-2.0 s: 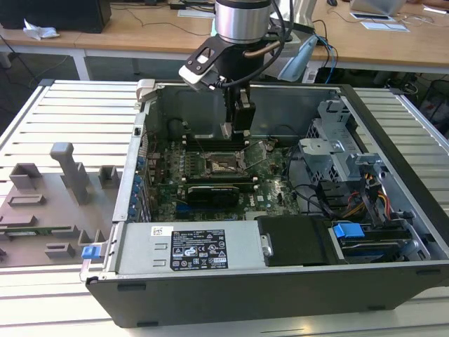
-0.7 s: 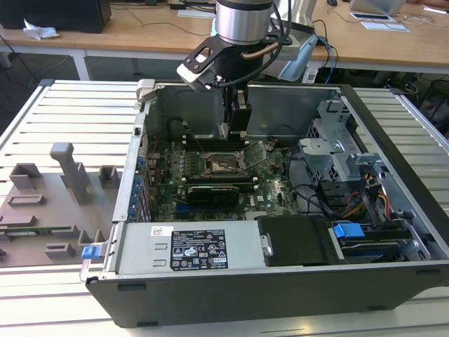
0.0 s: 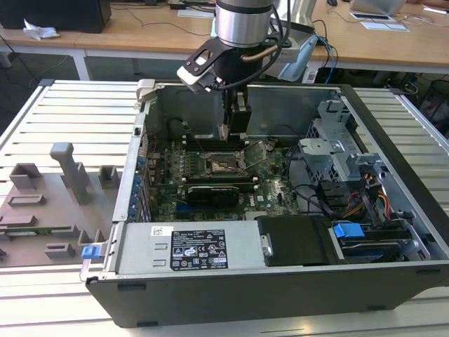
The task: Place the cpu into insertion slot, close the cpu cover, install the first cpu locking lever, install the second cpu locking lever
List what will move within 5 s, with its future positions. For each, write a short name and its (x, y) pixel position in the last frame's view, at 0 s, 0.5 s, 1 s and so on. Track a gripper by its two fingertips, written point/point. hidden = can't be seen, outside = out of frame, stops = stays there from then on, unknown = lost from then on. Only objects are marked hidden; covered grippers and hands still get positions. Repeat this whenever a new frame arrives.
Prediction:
silver CPU chip: (229, 132) (229, 134) (229, 135) (229, 136) (228, 138) (228, 141) stops
gripper: (233, 143)/(229, 128) (233, 145)/(229, 130) (232, 146)/(229, 131) (232, 147)/(229, 132) (232, 149)/(229, 134) (232, 151)/(229, 136) (231, 154)/(228, 139) (231, 157)/(228, 142) (231, 157)/(228, 142) stops

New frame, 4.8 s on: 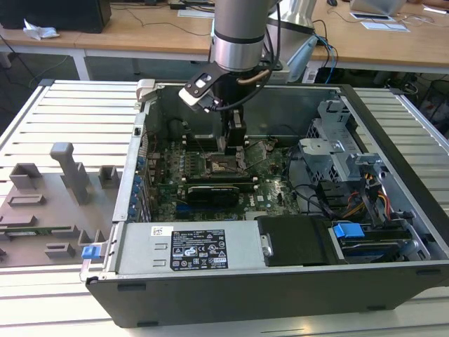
silver CPU chip: (227, 144) (227, 143) (227, 143) (227, 143) (227, 143) (227, 142) (226, 143) (226, 146) (226, 150) (226, 154) (226, 157)
gripper: (230, 154)/(227, 139) (230, 153)/(227, 139) (230, 153)/(227, 139) (230, 153)/(227, 139) (230, 153)/(227, 139) (229, 152)/(226, 138) (229, 153)/(226, 139) (228, 155)/(225, 142) (228, 161)/(225, 147) (228, 164)/(225, 150) (227, 166)/(225, 152)

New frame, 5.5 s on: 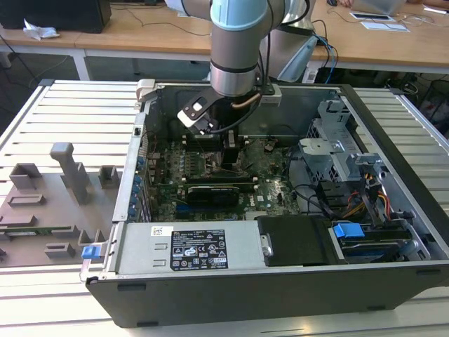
gripper: (227, 169)/(224, 154) (226, 168)/(224, 154) (225, 170)/(223, 155) (223, 171)/(222, 157) (224, 172)/(222, 157) (224, 172)/(222, 158) (224, 173)/(222, 156) (224, 172)/(222, 155) (224, 165)/(223, 151) (224, 157)/(224, 151) (225, 146)/(225, 146)

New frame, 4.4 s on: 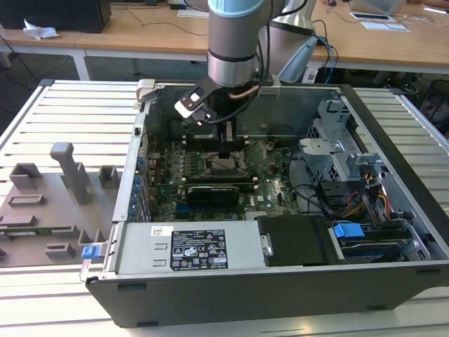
gripper: (224, 159)/(223, 151) (224, 148)/(224, 148) (225, 140)/(225, 140) (226, 133)/(226, 133) (226, 132)/(226, 132) (226, 132)/(226, 132) (229, 132)/(229, 132) (239, 132)/(239, 132) (249, 132)/(249, 132) (261, 133)/(261, 132) (270, 133)/(270, 132)

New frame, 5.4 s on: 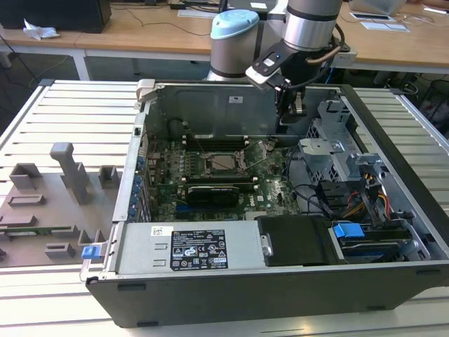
gripper: (280, 132)/(280, 132) (283, 133)/(283, 133) (282, 136)/(282, 136) (282, 138)/(282, 137) (281, 140)/(281, 139) (281, 141)/(281, 141) (280, 143)/(280, 142) (280, 144)/(280, 144) (279, 146)/(279, 146) (279, 148)/(279, 148) (275, 150)/(275, 150)

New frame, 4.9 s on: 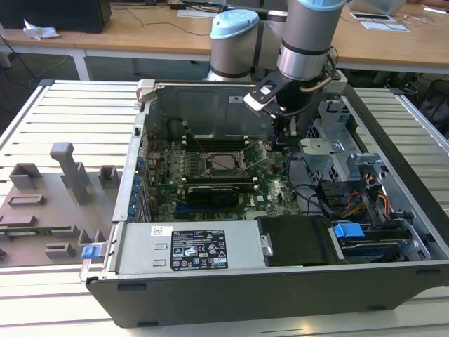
metal CPU socket cover: (255, 153) (255, 153) (255, 153) (255, 153) (255, 153) (255, 153) (254, 153) (235, 158) (222, 162) stops
gripper: (276, 150)/(276, 150) (274, 151)/(274, 151) (274, 152)/(274, 151) (273, 153)/(273, 152) (273, 154)/(273, 153) (273, 155)/(273, 154) (272, 155)/(272, 155) (268, 155)/(268, 155) (267, 154)/(267, 154) stops

